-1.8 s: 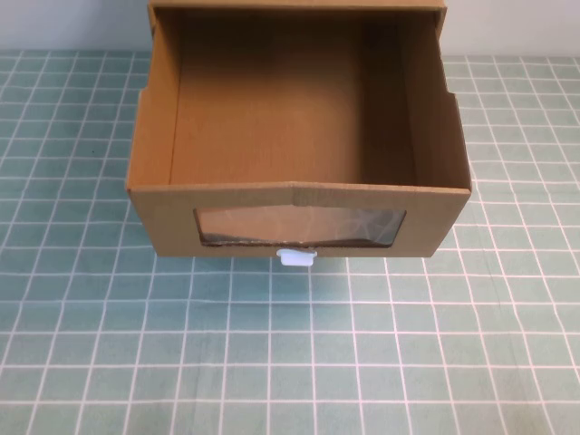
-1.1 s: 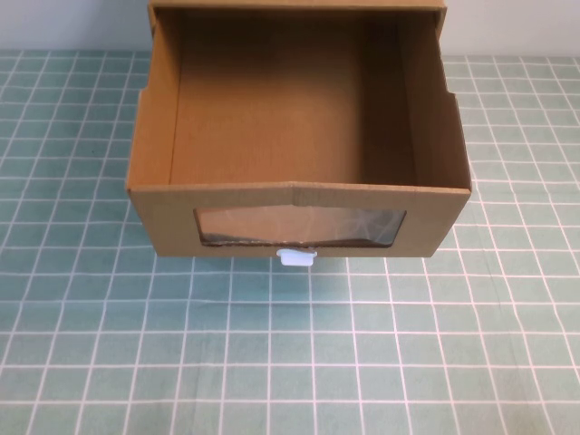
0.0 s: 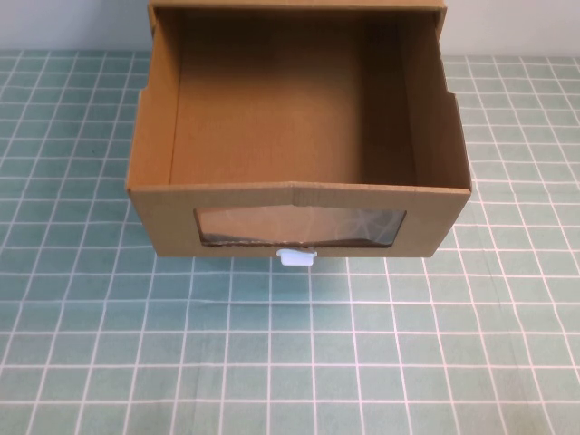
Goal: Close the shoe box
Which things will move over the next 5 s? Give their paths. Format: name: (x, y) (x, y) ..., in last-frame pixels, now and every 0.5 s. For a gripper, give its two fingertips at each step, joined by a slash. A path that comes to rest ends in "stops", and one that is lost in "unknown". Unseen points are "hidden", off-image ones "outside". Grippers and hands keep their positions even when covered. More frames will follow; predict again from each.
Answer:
right gripper: outside outside outside outside outside outside outside outside outside (444, 272)/(442, 254) (333, 205)/(330, 187)

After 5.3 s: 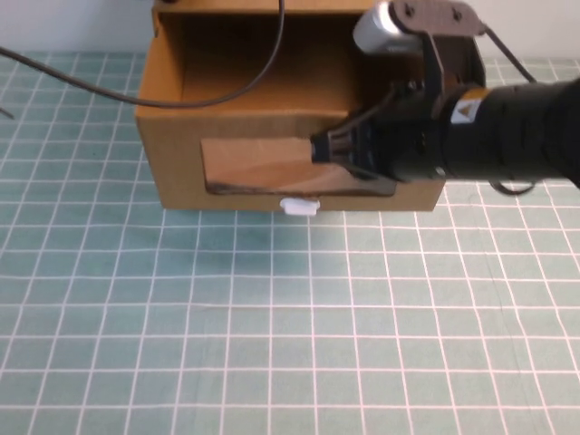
brown cardboard shoe box drawer: (300, 105) (299, 78) (298, 63) (297, 60) (296, 51) stops
left gripper: outside (216, 4)/(214, 0) (215, 4)/(213, 0) (210, 3)/(208, 0) outside (45, 92)/(43, 76) outside (15, 366)/(5, 356) stops
right gripper: (314, 156)/(313, 140) (303, 78)/(302, 62) (289, 49)/(288, 34) (297, 63)/(295, 48) (409, 27)/(407, 11) outside outside (568, 406)/(578, 392) (563, 414)/(574, 398) outside outside

